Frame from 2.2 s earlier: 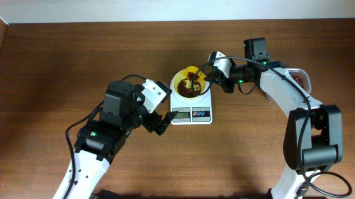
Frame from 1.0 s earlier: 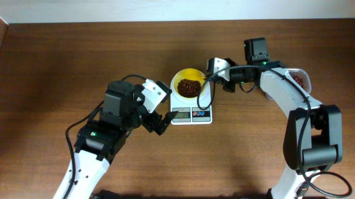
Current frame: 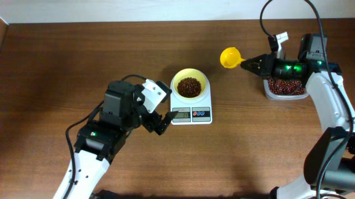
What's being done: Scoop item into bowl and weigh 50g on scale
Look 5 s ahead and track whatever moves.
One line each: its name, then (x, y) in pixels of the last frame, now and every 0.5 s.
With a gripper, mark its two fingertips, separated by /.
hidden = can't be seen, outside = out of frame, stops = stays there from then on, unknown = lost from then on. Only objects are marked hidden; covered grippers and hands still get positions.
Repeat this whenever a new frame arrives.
yellow measuring scoop: (234, 59) (240, 57) (252, 57) (271, 56) (284, 65) (288, 81) hidden (294, 86) (289, 87) stops
robot's right gripper: (241, 65)/(241, 65) (248, 64)/(248, 64) (253, 66)/(253, 66) (279, 63)/(279, 63) (284, 77)/(284, 77) (290, 85)/(290, 85) (300, 83)/(300, 83) (294, 87)/(294, 87) (286, 88)/(286, 88) (292, 86)/(292, 86) (295, 88)/(295, 88)

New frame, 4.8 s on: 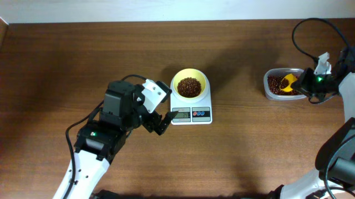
yellow measuring scoop: (290, 83) (288, 85) (280, 84) (285, 82) (288, 77) (286, 69) (263, 61) (232, 59) (220, 58) (209, 56) (201, 56)
robot's right gripper: (292, 86)/(292, 86) (289, 88)/(289, 88) (281, 86)/(281, 86) (288, 85)/(288, 85) (297, 82)/(297, 82) (293, 74)/(293, 74) (267, 68)/(267, 68) (231, 60)/(231, 60) (220, 60)/(220, 60) (212, 58)/(212, 58) (211, 59)/(211, 59)

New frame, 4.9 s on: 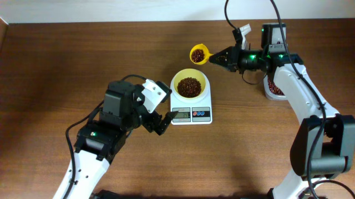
yellow measuring scoop: (202, 55) (200, 59) (199, 63) stops
robot's right gripper: (210, 59)/(210, 59) (208, 67)/(208, 67) stops

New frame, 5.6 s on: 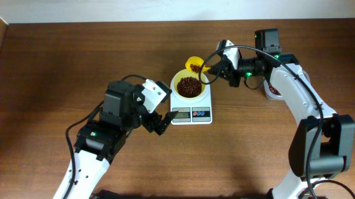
yellow measuring scoop: (198, 65) (198, 67) (198, 68) (198, 68) (197, 66) (195, 64) (195, 55) (238, 39) (274, 36) (282, 37) (278, 49)
robot's right gripper: (209, 71)/(209, 71) (209, 74)/(209, 74) (209, 74)/(209, 74) (210, 73)/(210, 73) (210, 74)/(210, 74) (205, 74)/(206, 74) (204, 57)/(204, 57) (247, 44)/(247, 44) (289, 44)/(289, 44) (289, 46)/(289, 46) (286, 57)/(286, 57)

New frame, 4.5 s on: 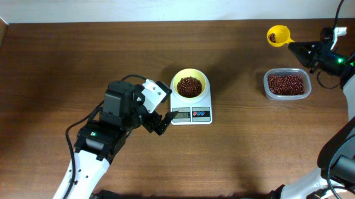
yellow measuring scoop: (282, 37) (278, 49) (296, 72) hidden hidden hidden hidden (290, 83) (284, 88) stops
robot's right gripper: (289, 46)/(289, 46) (286, 57)/(286, 57) (302, 79)/(302, 79) (311, 79)/(311, 79) (303, 80)/(303, 80) (296, 78)/(296, 78) (299, 78)/(299, 79) (290, 70)/(293, 82) (281, 76)/(289, 96) (284, 75)/(308, 91) (288, 83)/(319, 87)

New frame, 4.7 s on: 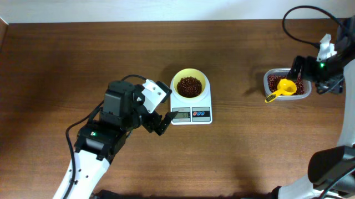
yellow measuring scoop: (283, 90) (283, 90) (283, 90) (283, 90) (283, 90) (283, 88) (280, 85) (280, 82) (282, 82) hidden hidden
robot's right gripper: (288, 78)/(317, 87) (288, 82)/(318, 86) (278, 68)/(300, 85) (258, 84)/(274, 104) (258, 90)/(276, 109) (260, 93)/(268, 101) (262, 96)/(264, 99) (262, 95)/(262, 95) (262, 94)/(263, 95) (264, 90)/(266, 92) (278, 90)/(279, 91)

